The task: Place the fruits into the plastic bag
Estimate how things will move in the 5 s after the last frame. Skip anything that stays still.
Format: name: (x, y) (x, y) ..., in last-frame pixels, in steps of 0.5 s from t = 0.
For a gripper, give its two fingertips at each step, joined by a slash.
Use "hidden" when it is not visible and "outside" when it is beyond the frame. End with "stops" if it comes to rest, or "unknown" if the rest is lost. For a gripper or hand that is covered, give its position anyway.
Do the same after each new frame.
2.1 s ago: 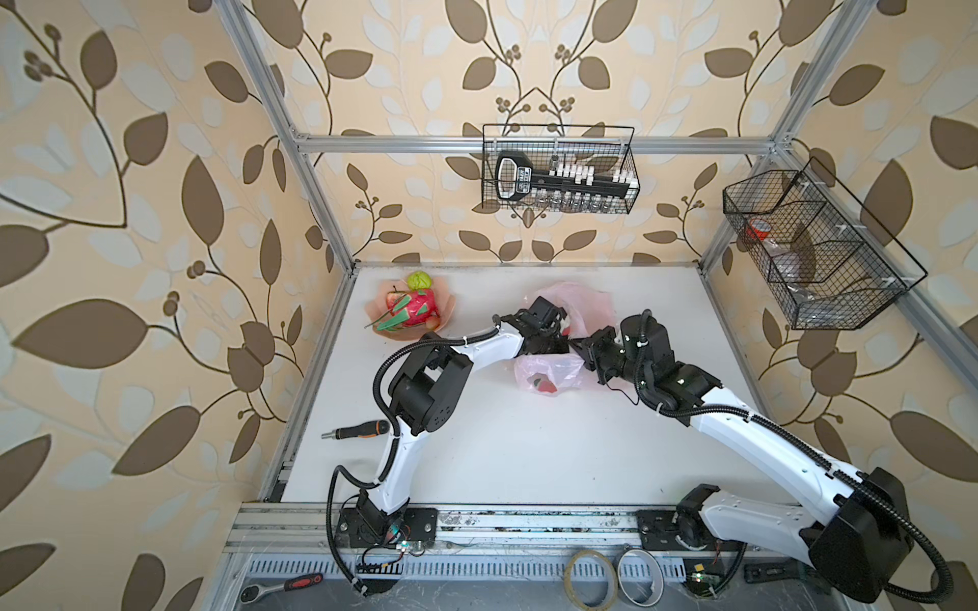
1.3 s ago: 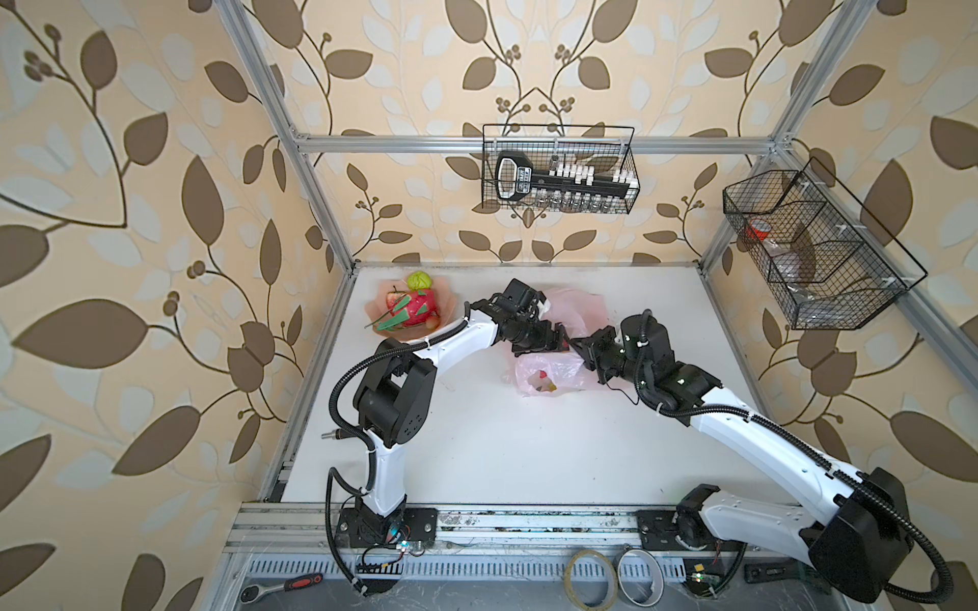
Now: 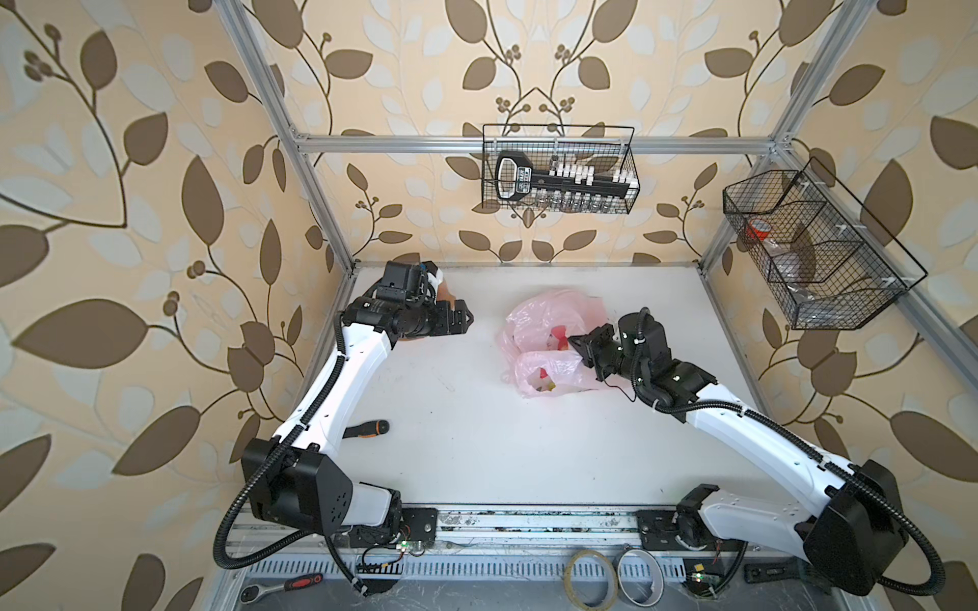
robot's left gripper: (435, 322)/(472, 319) (414, 302)/(453, 299) (414, 305)/(452, 300) (410, 291)/(446, 285) (405, 277)/(439, 269) (402, 278)/(434, 270) (399, 279)/(430, 272) (403, 281)/(432, 274) (407, 283)/(430, 278) (409, 282)/(429, 278) (408, 270)/(428, 266)

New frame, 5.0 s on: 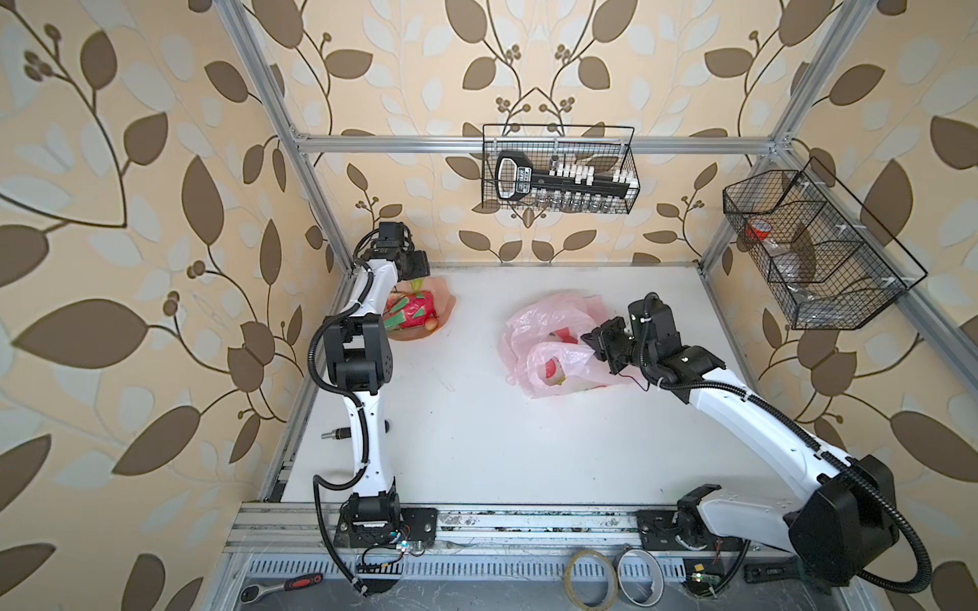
green pear: (414, 280) (423, 264) (449, 307) (475, 355) (496, 372) (518, 371) (531, 371) (542, 371) (545, 373) stops
robot's left gripper: (408, 270)/(428, 266) (414, 257)/(433, 251) (439, 300)/(456, 291) (464, 353)/(481, 345) (485, 364)/(501, 356) (516, 370)/(533, 363) (542, 359)/(559, 354) (551, 360)/(567, 355) (543, 364)/(571, 356) (518, 349)/(547, 341) (464, 341)/(495, 329)

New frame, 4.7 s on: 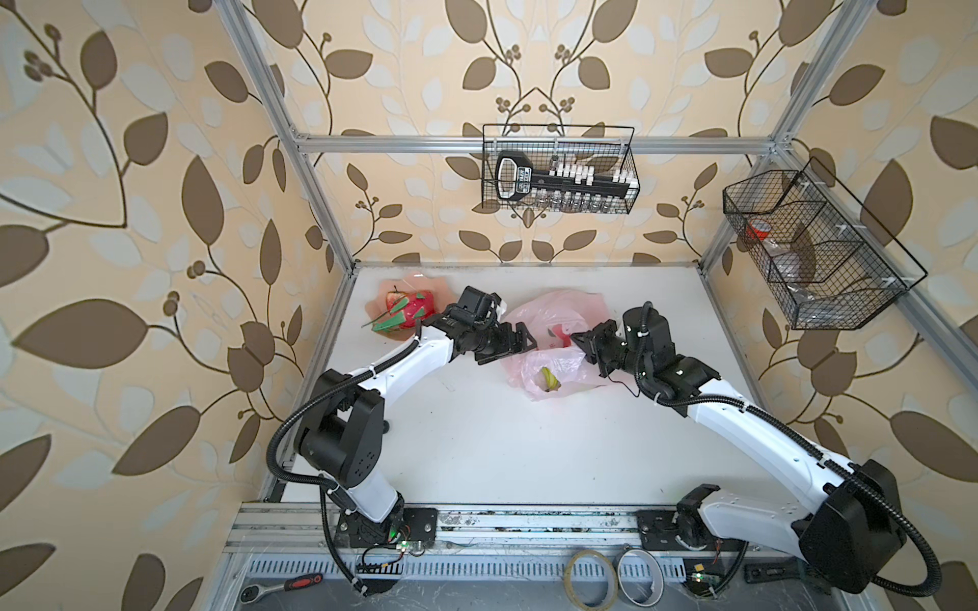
robot's left gripper: (504, 352)/(534, 343) (432, 338)/(463, 323) (410, 335)/(438, 318) (414, 328)/(441, 316) (416, 323)/(441, 311) (422, 324)/(445, 313) (419, 326)/(441, 318) (421, 325)/(437, 319) (424, 326)/(437, 322) (424, 324)/(436, 319) (426, 315)/(439, 310)

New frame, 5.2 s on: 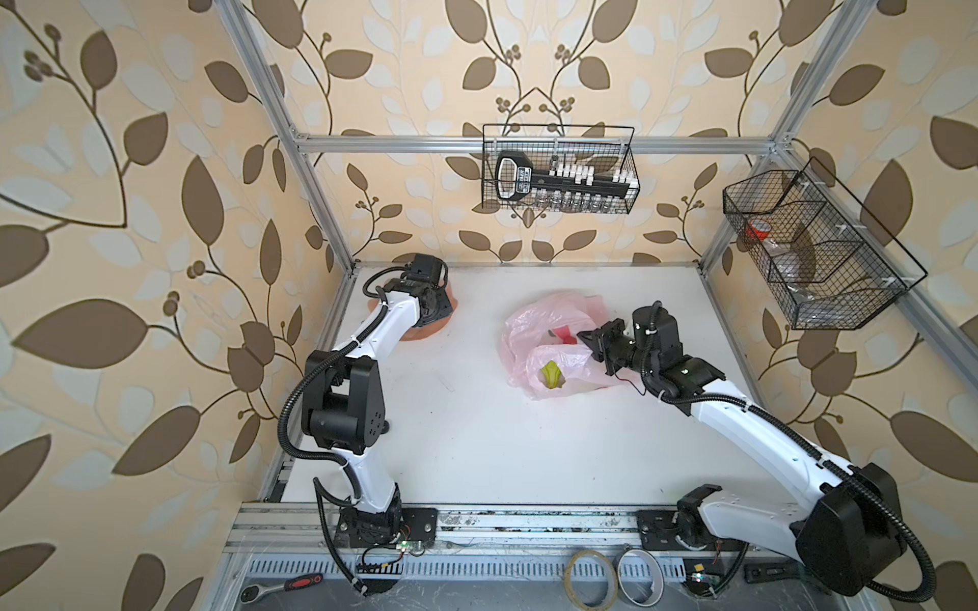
green pear: (552, 376) (552, 376) (552, 376) (552, 376) (556, 377) (561, 379) (564, 376) hidden hidden hidden (555, 347)
small orange-red fruit with stem: hidden hidden (477, 365) (502, 370) (523, 373) hidden (557, 388) (555, 382) stops
robot's left gripper: (428, 315)/(441, 310) (436, 329)/(449, 323) (473, 373)/(484, 367) (499, 368)/(510, 365) (523, 374)/(536, 376) (539, 377)/(550, 383) (551, 367)/(563, 372) (562, 353)/(574, 357) (556, 350)/(584, 355) (540, 343)/(570, 348) (518, 357)/(549, 366)

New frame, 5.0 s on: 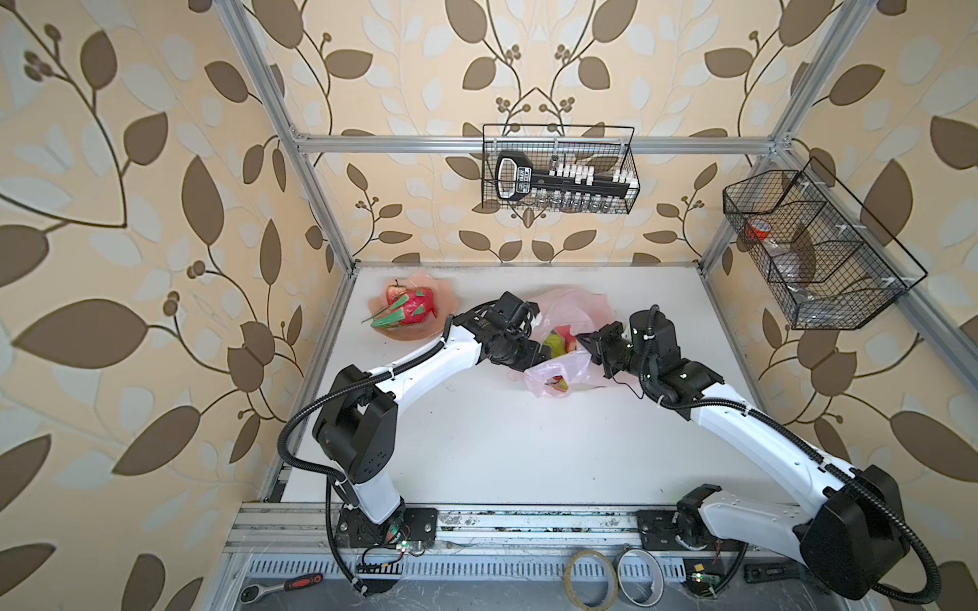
robot's left gripper: (518, 357)/(549, 366) (471, 349)/(508, 351) (431, 337)/(470, 333) (396, 328)/(434, 317) (381, 301)/(415, 286) (375, 301)/(406, 286) (377, 300)/(405, 284) (381, 302)/(407, 286) (383, 298)/(399, 288) (382, 283)/(397, 273) (381, 276)/(397, 267)

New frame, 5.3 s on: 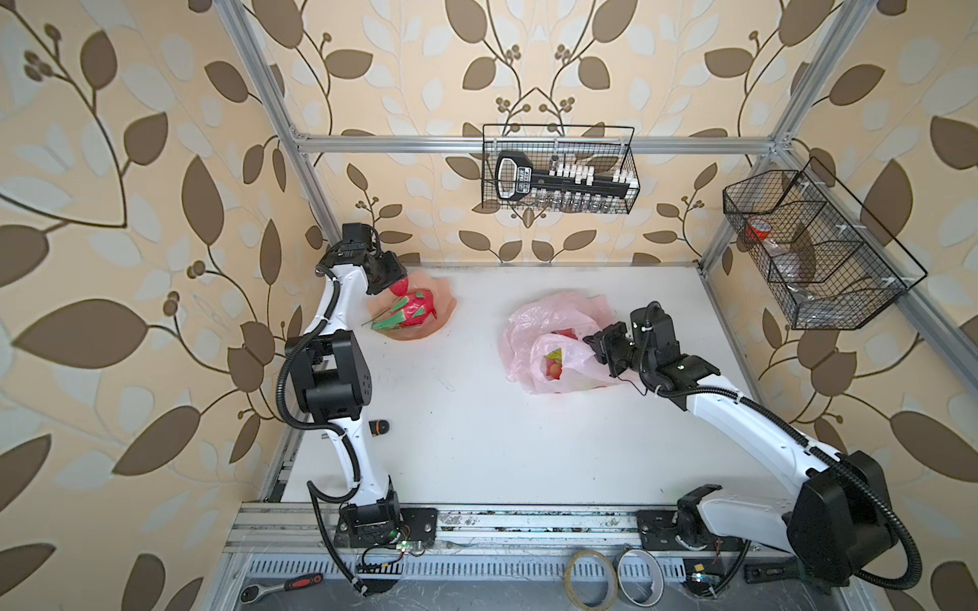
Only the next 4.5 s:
red apple: (397, 284) (410, 298) (450, 335) (492, 355) (522, 362) (533, 379) (542, 391) (550, 392) stops
robot's left gripper: (387, 280)/(403, 270) (394, 292)/(410, 282) (445, 337)/(462, 330) (484, 343)/(500, 338) (516, 351)/(532, 346) (530, 370)/(547, 370) (542, 377)/(558, 386) (547, 378)/(561, 389) (559, 359)/(574, 369) (566, 348)/(582, 353)

